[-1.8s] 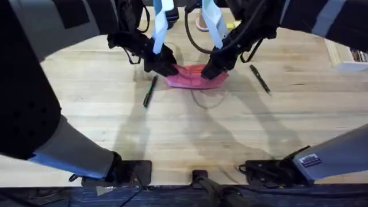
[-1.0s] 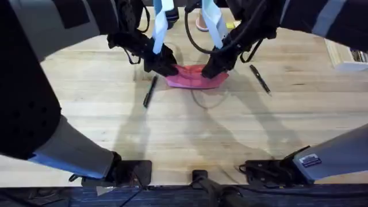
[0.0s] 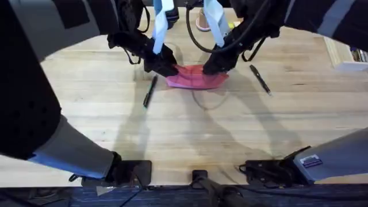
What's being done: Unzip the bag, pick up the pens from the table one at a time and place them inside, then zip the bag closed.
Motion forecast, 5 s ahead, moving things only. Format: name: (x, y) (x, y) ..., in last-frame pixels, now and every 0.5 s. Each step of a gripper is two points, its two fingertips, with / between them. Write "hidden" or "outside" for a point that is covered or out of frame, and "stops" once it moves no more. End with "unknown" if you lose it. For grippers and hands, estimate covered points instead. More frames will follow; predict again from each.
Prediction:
robot's right gripper: (204, 69)/(204, 68) (204, 69)/(204, 68) (206, 58)/(206, 58) (220, 26)/(220, 26) (211, 41)/(228, 14) (207, 51)/(225, 32) (201, 62)/(218, 49) (198, 71)/(214, 61) (200, 69)/(209, 63) (202, 67)/(205, 65) (204, 66)/(204, 66)

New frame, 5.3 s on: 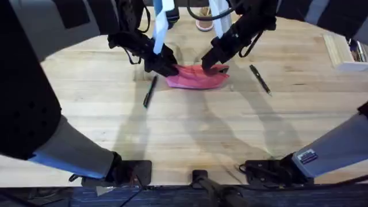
robot's left gripper: (180, 70)/(180, 70) (180, 70)/(180, 70) (180, 70)/(180, 70) (179, 70)/(179, 70) (179, 70)/(179, 70) (179, 70)/(179, 70) (179, 61)/(182, 81) (175, 54)/(179, 74) (152, 39)/(159, 63) (140, 32)/(152, 68) (139, 32)/(150, 69)
robot's right gripper: (205, 66)/(205, 66) (203, 64)/(203, 64) (180, 69)/(180, 69) (174, 70)/(174, 70) (174, 68)/(177, 66) (188, 59)/(204, 48) (198, 62)/(214, 49) (204, 63)/(220, 46) (206, 74)/(217, 50) (204, 67)/(215, 41) (203, 59)/(210, 43)

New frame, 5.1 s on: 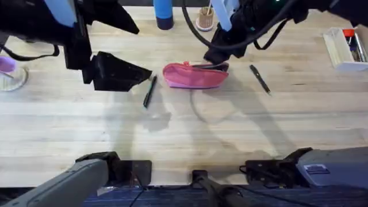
robot's right gripper: (205, 55)/(208, 48) (209, 56)/(209, 56) (214, 53)/(214, 53) (208, 59)/(208, 59) (210, 61)/(210, 61) (207, 68)/(207, 68) (204, 66)/(204, 66) (203, 70)/(203, 69) (204, 80)/(200, 59) (204, 82)/(201, 60) (204, 69)/(214, 49)

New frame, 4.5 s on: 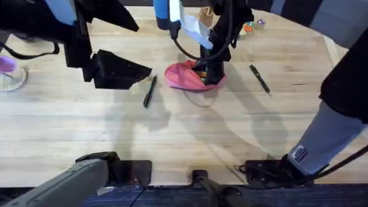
black pen with silver tip: (260, 80) (260, 80) (260, 80) (260, 80) (260, 80) (260, 80) (260, 80) (261, 80) (263, 78) (254, 73) (243, 66)
robot's right gripper: (204, 82)/(201, 60) (204, 69)/(214, 49) (231, 42)/(250, 27) (257, 50)/(281, 39) (262, 65)/(285, 57) (262, 63)/(286, 55) (255, 72)/(276, 66) (252, 81)/(272, 76) (261, 78)/(267, 76) (261, 77)/(261, 77) (258, 56)/(258, 56)

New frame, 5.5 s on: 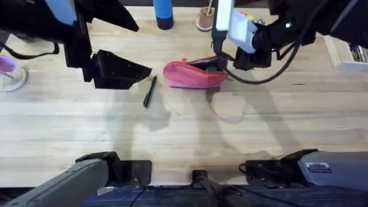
black pen with silver tip: (232, 60) (223, 60) (206, 64) hidden hidden hidden hidden hidden hidden hidden hidden
robot's left gripper: (138, 29)/(150, 66) (138, 29)/(150, 66) (138, 29)/(150, 66) (138, 29)/(150, 66) (138, 29)/(150, 66) (138, 29)/(150, 66) (138, 30)/(150, 67) (138, 30)/(150, 67) (134, 32)/(146, 68) (135, 41)/(144, 70) (141, 53)/(150, 70)
robot's right gripper: (234, 60)/(234, 60) (228, 62)/(228, 62) (216, 65)/(216, 65) (205, 69)/(205, 69) (214, 65)/(213, 65) (209, 68)/(209, 68) (199, 71)/(198, 67) (200, 82)/(195, 56) (201, 72)/(203, 42) (216, 63)/(231, 36) (224, 56)/(243, 32)

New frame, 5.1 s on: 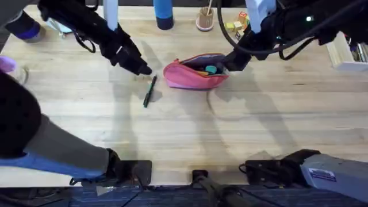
black pen with green trim: (150, 91) (150, 91) (150, 91) (150, 91) (150, 91) (150, 91) (150, 91) (150, 91) (148, 90) (143, 88) (141, 87)
robot's left gripper: (142, 55)/(151, 69) (147, 61)/(158, 74) (146, 76)/(159, 88) (144, 72)/(157, 87) (149, 72)/(161, 89) (149, 74)/(161, 91) (149, 74)/(160, 90) (149, 75)/(159, 91) (155, 84)/(155, 84) (155, 84)/(155, 84) (152, 73)/(152, 73)

